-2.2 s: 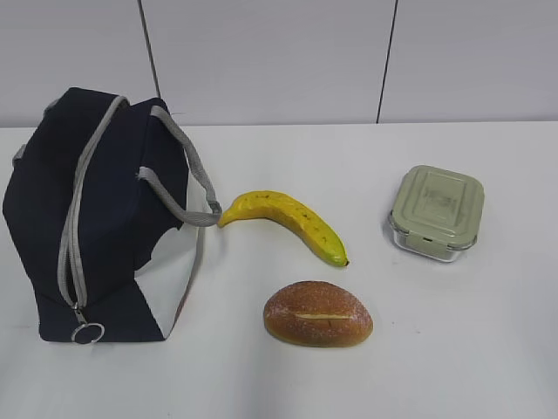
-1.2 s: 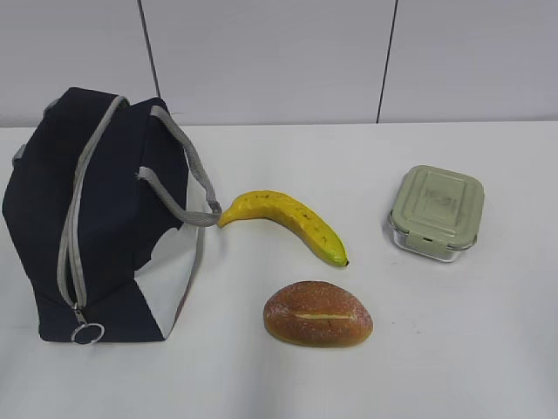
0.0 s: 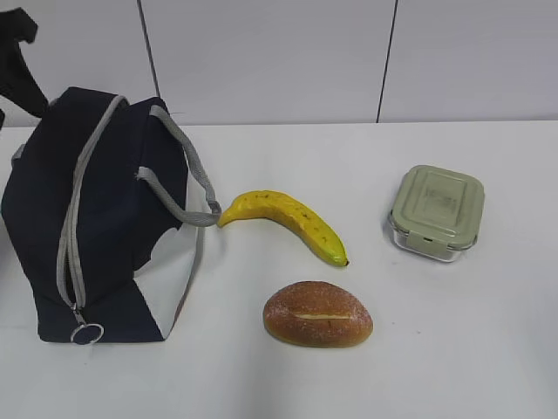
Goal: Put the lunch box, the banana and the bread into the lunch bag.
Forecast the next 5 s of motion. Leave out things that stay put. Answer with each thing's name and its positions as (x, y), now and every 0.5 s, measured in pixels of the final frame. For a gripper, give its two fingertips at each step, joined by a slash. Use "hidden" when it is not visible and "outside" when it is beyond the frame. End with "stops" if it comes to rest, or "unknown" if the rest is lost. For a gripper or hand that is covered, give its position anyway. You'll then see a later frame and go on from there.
green-lidded lunch box: (436, 213) (436, 213) (436, 213) (436, 213) (436, 213) (436, 213) (436, 213) (436, 213) (436, 213) (432, 213) (426, 206)
robot's left gripper: (5, 120)/(40, 109) (42, 148)/(55, 144) (63, 138)/(63, 138) stops
robot's right gripper: outside outside outside outside outside outside (463, 200)/(516, 212) (487, 200)/(526, 218) (468, 209)/(496, 230) (451, 211)/(469, 231) (447, 210)/(459, 226)

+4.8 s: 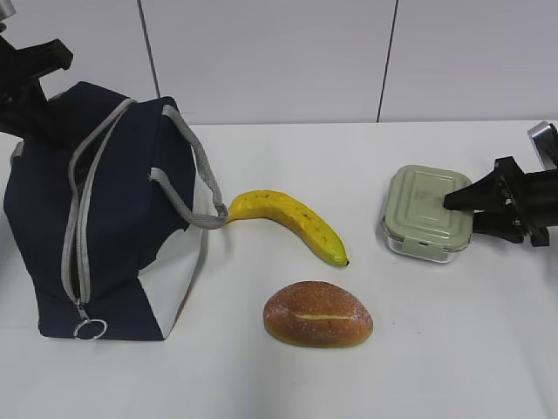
navy lunch bag: (111, 214) (113, 213) (124, 208) (130, 206) (132, 206) (135, 206) (138, 206) (138, 206) (137, 205) (130, 207) (125, 209)
green-lidded lunch box: (427, 214) (422, 196) (368, 122) (273, 76) (192, 91) (180, 134) (169, 178) (157, 202) (151, 222) (141, 237) (133, 240)
robot's left gripper: (63, 141)/(63, 141) (66, 140)/(66, 140) (84, 130)/(84, 130) (90, 125)/(90, 125) (90, 125)/(90, 125) (92, 126)/(92, 126) (93, 126)/(93, 126) (93, 126)/(93, 126) (93, 127)/(93, 127) (88, 131)/(88, 131) (81, 136)/(81, 136)
robot's right gripper: (449, 211)/(462, 227) (447, 190)/(457, 207) (415, 111)/(425, 131) (291, 42)/(309, 66) (194, 76)/(219, 98) (213, 122)/(240, 134) (180, 157)/(211, 161) (150, 176)/(182, 178) (130, 191)/(170, 191) (154, 145)/(195, 135) (237, 68)/(275, 48)

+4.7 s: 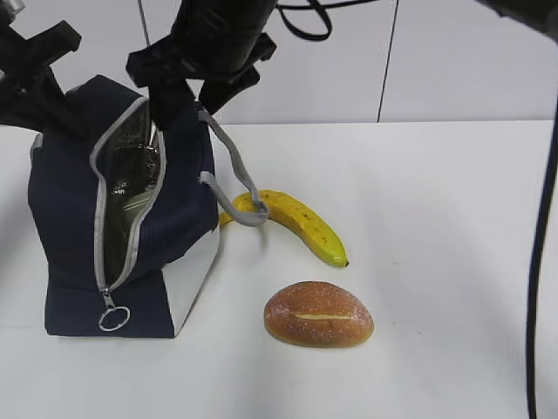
navy lunch bag: (126, 209) (125, 209) (124, 209) (123, 209) (123, 209) (123, 209) (125, 209) (132, 206) (136, 204) (142, 203) (147, 203)
green-lidded lunch box: (135, 240) (133, 241) (131, 241) (130, 241) (130, 241) (130, 241) (132, 240) (140, 238) (144, 236) (151, 236) (156, 236)
yellow banana: (287, 222) (287, 222) (287, 222) (287, 222) (287, 222) (299, 215) (326, 164) (315, 53) (232, 94) (196, 140) (208, 157)
robot's left gripper: (82, 135)/(82, 135) (81, 136)/(81, 136) (80, 136)/(80, 136) (80, 137)/(80, 137) (80, 138)/(80, 138) (80, 137)/(80, 137) (81, 137)/(81, 137) (89, 129)/(89, 129) (98, 121)/(98, 121) stops
robot's right gripper: (171, 116)/(211, 102) (288, 84)/(324, 62) (317, 165)/(344, 141) (293, 210)/(315, 186) (285, 221)/(306, 198) (294, 221)/(306, 208) (367, 167)/(382, 157) (318, 52)/(338, 52) (222, 77)/(245, 83) (209, 161)/(232, 163) (224, 173)/(248, 174)

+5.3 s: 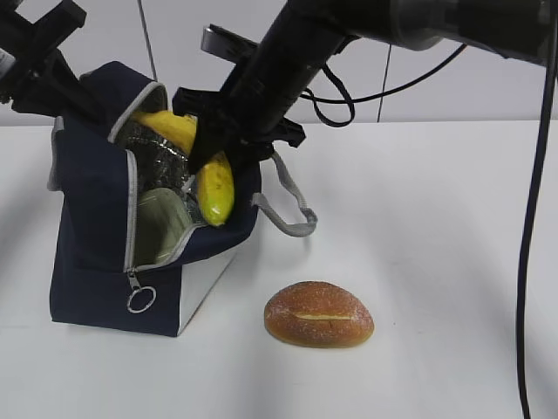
yellow banana: (193, 159) (176, 169) (182, 169) stops
brown bread roll: (318, 314) (318, 314) (318, 314) (318, 314) (318, 314) (318, 314) (318, 314) (327, 302) (338, 288) (342, 204) (251, 116)
robot's right gripper: (198, 164)/(223, 168) (155, 145)/(201, 157) (167, 114)/(213, 117) (251, 84)/(295, 69) (339, 226)/(370, 193) (344, 301)/(363, 255) (324, 323)/(332, 270) (321, 343)/(325, 295) (328, 334)/(329, 300) (371, 222)/(379, 191) (224, 101)/(253, 88)

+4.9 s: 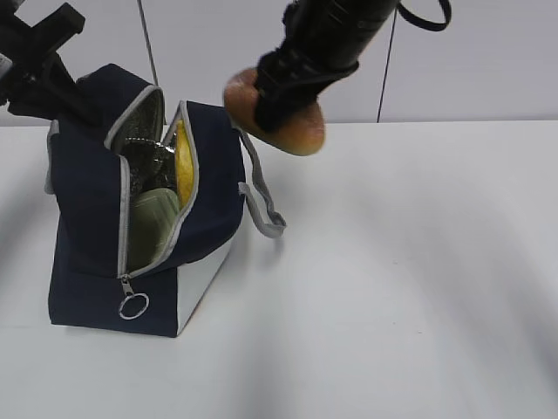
navy lunch bag: (140, 203) (140, 203) (140, 203) (141, 203) (141, 203) (143, 200) (199, 140) (242, 151) (259, 160) (264, 164) (267, 165)
green-lidded lunch box: (148, 236) (148, 236) (148, 236) (148, 236) (148, 236) (150, 233) (208, 178) (249, 185) (265, 191) (268, 196) (269, 197)
yellow banana: (184, 169) (184, 169) (184, 169) (185, 170) (186, 170) (189, 169) (217, 109) (252, 116) (273, 124) hidden hidden
brown bread roll: (274, 112) (178, 130) (142, 246) (141, 243) (140, 241) (139, 241) hidden hidden hidden hidden hidden
robot's left gripper: (96, 122)/(96, 122) (96, 122)/(96, 122) (96, 122)/(96, 122) (96, 122)/(96, 122) (96, 123)/(96, 123) (97, 122)/(97, 122) (157, 72)/(157, 72) (211, 86)/(211, 86) (219, 103)/(219, 103) (212, 113)/(223, 98) (181, 105)/(199, 76)
robot's right gripper: (269, 122)/(293, 102) (165, 129)/(201, 130) (147, 136)/(194, 136) (219, 115)/(253, 111) (230, 149)/(262, 145) (233, 156)/(234, 156) (252, 81)/(253, 81) (293, 73)/(293, 73) (310, 105)/(310, 105) (296, 108)/(319, 99) (285, 53)/(323, 39)

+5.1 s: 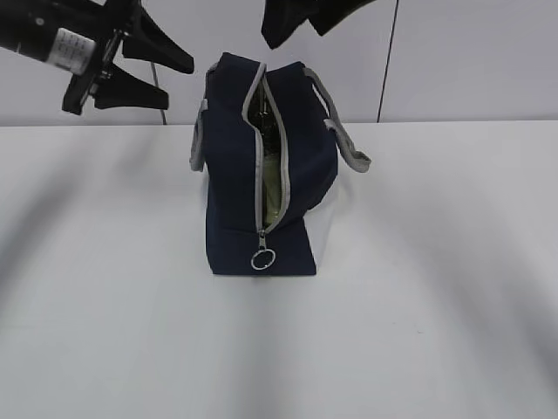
robot's left gripper: (173, 99)/(192, 71) (113, 107)/(140, 86) (134, 114)/(165, 100) (131, 118)/(163, 107) (127, 120)/(159, 110) stops
robot's right gripper: (280, 37)/(320, 24) (326, 70)/(367, 54) (366, 202)/(401, 175) (358, 196)/(397, 166) (302, 234)/(338, 192) (279, 277)/(313, 241) (265, 302)/(298, 266) (305, 266)/(331, 241) (277, 288)/(296, 260) (255, 281)/(275, 252) (238, 275)/(258, 246)

